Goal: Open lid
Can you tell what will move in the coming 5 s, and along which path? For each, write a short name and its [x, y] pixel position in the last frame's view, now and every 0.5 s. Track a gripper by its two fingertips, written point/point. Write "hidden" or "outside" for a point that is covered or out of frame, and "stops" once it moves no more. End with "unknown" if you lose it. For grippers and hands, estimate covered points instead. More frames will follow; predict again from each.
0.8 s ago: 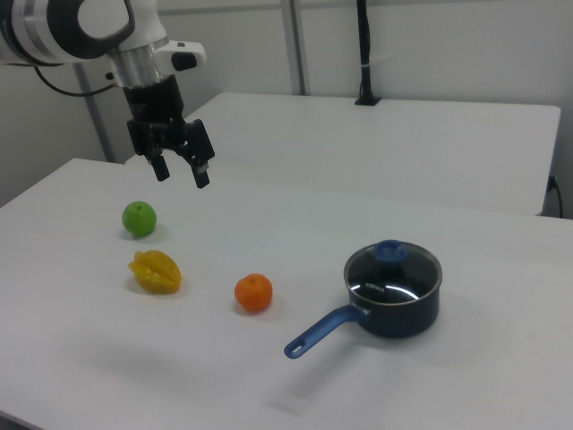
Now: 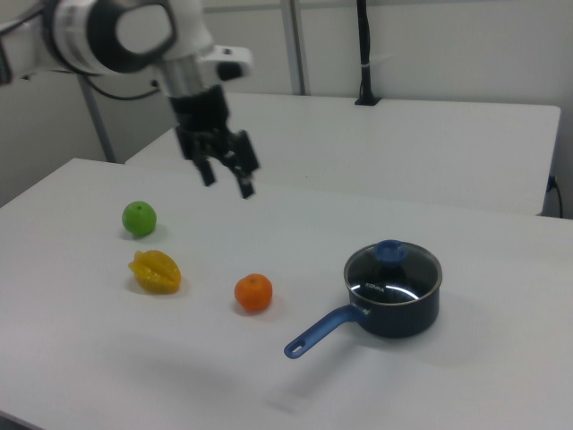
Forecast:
glass lid with blue knob: [393, 271] [393, 271] [393, 271] [393, 271] [391, 270] [370, 250] [349, 231] [312, 227] [266, 234] [225, 241] [228, 245]
gripper: [249, 195]/[214, 184] [353, 218]/[319, 201] [399, 243]/[365, 225] [413, 263]/[379, 243] [410, 269]/[381, 249] [407, 262]/[385, 246] [385, 232]/[364, 218] [304, 209]/[285, 198] [242, 225]/[223, 216] [235, 232]/[215, 225] [238, 233]/[216, 226]

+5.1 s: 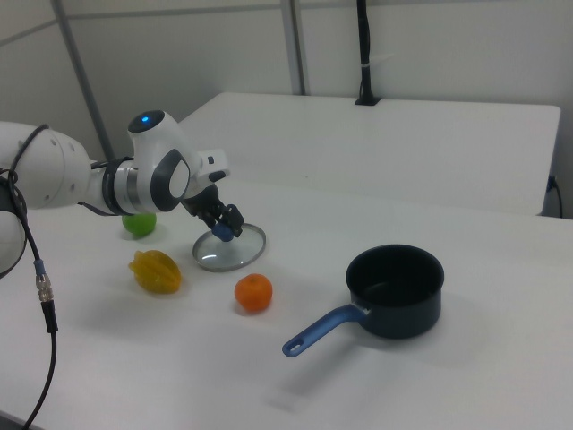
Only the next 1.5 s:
gripper: [239, 234]/[215, 226] [242, 225]/[213, 215] [230, 198]/[198, 192] [215, 191]/[176, 186]

